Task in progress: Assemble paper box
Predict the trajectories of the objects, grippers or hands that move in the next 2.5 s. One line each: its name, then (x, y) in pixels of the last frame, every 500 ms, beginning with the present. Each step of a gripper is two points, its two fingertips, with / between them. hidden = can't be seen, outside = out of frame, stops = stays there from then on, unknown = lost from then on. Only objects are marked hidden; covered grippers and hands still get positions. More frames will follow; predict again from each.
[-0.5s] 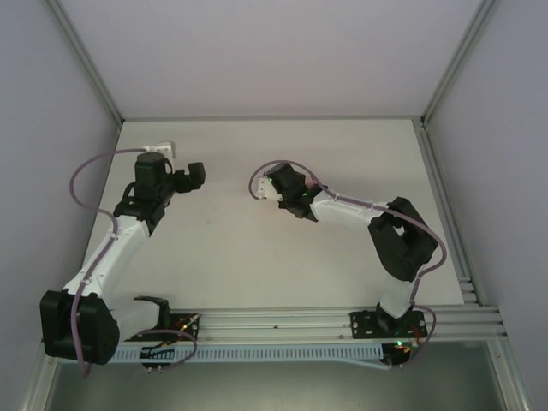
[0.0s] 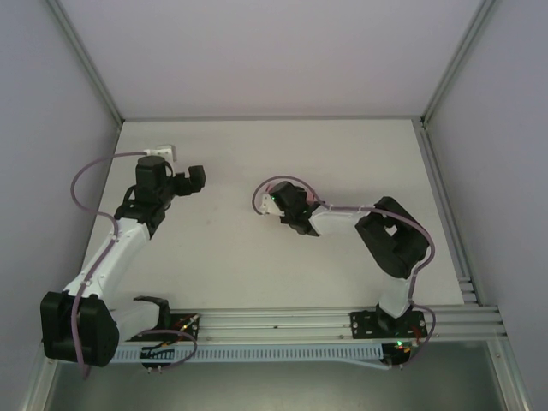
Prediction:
pink paper box: (289, 199) (292, 212) stops
robot's left gripper: (164, 171)/(195, 166) (164, 171)/(195, 166) (164, 170)/(195, 166) (151, 193)/(183, 190) (147, 197)/(177, 194) (149, 190)/(180, 188)
robot's right gripper: (287, 205)/(289, 192) (292, 228)/(293, 203) (288, 227)/(296, 195) (358, 195)/(390, 192) (362, 192)/(392, 193) (365, 188)/(395, 191)

